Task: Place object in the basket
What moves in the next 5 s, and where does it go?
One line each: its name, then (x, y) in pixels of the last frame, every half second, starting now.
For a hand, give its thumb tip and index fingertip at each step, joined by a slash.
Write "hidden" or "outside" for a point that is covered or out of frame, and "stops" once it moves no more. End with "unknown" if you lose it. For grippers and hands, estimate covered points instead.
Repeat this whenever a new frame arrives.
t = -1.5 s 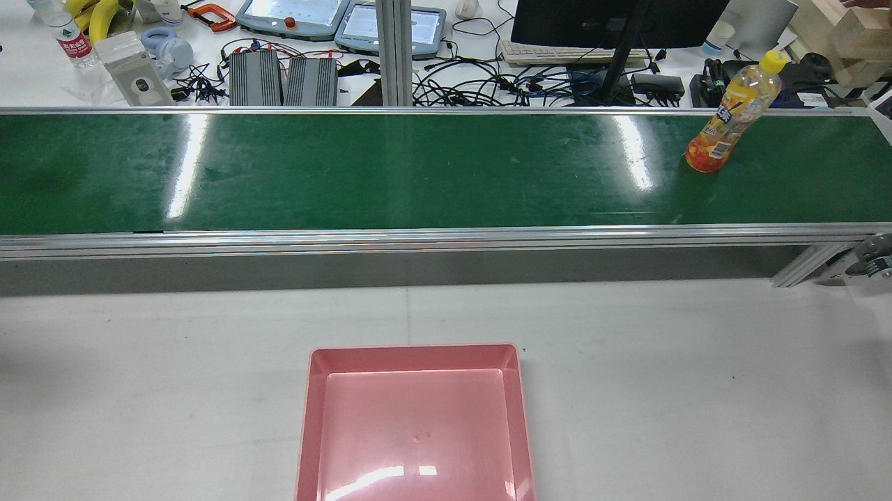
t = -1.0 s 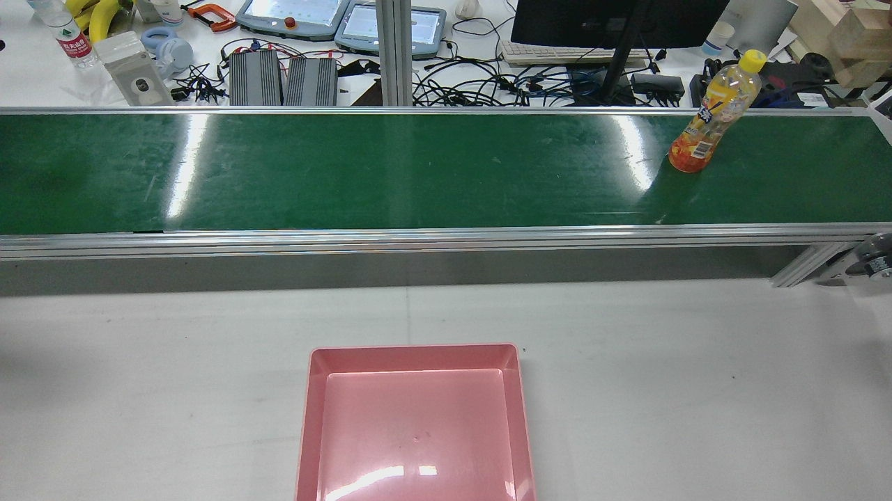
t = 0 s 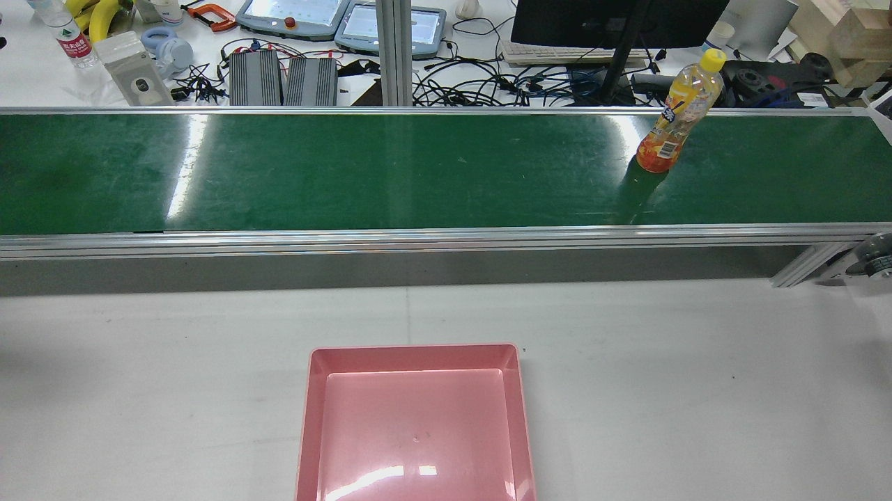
orange drink bottle with yellow cap: (680, 113) (661, 112) (642, 112) (622, 111) (602, 111) (584, 111) (564, 111) (544, 110) (523, 110) (502, 110) (481, 110)
robot's left hand: outside outside outside outside outside outside (15, 48) (43, 54) (48, 51) stops

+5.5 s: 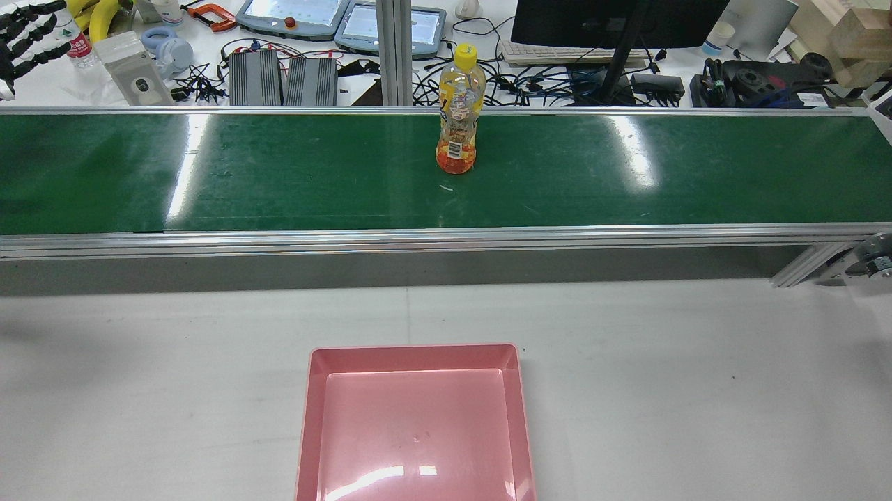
orange drink bottle with yellow cap: (460, 110) (439, 109) (418, 109) (396, 109) (373, 109) (353, 109) (332, 109) (309, 109) (287, 109) (266, 109) (242, 107)
five-fingered robot hand: (13, 97)/(65, 4) (9, 95)/(63, 3) (4, 89)/(57, 0) (2, 86)/(49, 0) (3, 87)/(52, 0) (9, 90)/(60, 0) (35, 94)/(87, 4) (68, 99)/(121, 11) (89, 100)/(141, 11) (108, 103)/(160, 16) (121, 103)/(175, 15)

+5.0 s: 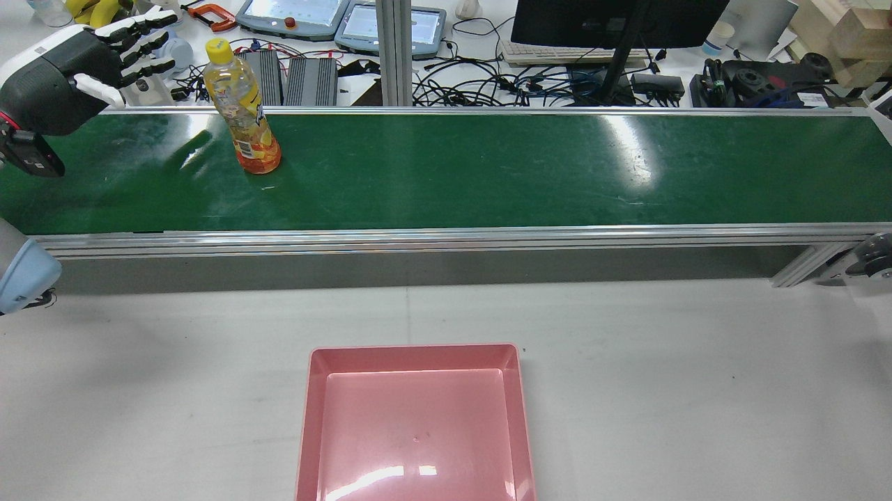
orange drink bottle with yellow cap: (241, 107) (220, 107) (206, 106) (192, 104) (199, 106) (248, 114) (297, 123) (350, 151) (409, 211) (467, 270) (452, 325)
five-fingered robot hand: (121, 103)/(176, 15) (133, 105)/(188, 13) (151, 112)/(204, 22) (170, 119)/(221, 31) (200, 126)/(245, 48) (253, 133)/(288, 80) (306, 140)/(331, 111) (362, 170)/(381, 154) (421, 235)/(442, 215) (480, 299)/(503, 276) (462, 359)/(494, 326)

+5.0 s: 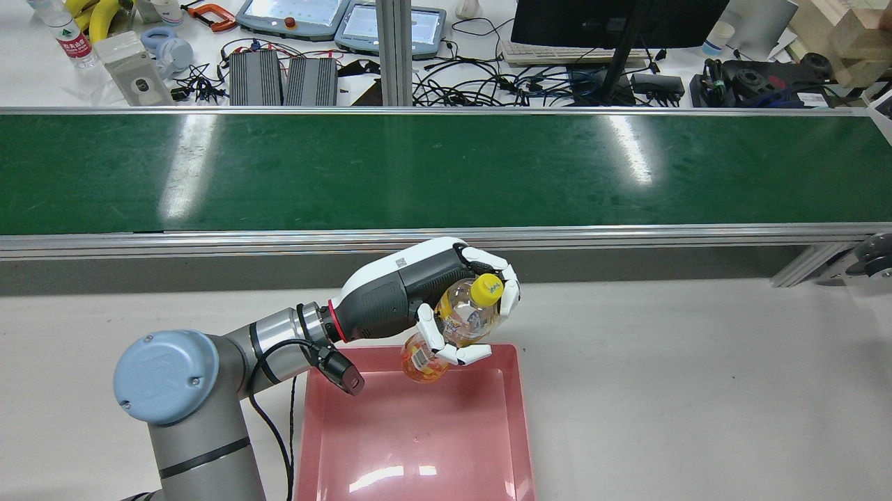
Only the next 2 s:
orange drink bottle with yellow cap: (452, 327) (398, 340) (376, 352) (355, 365) (340, 373)
five-fingered robot hand: (461, 362)/(493, 328) (427, 386)/(449, 325) (389, 363)/(446, 267) (352, 339)/(443, 210) (326, 323)/(440, 171)

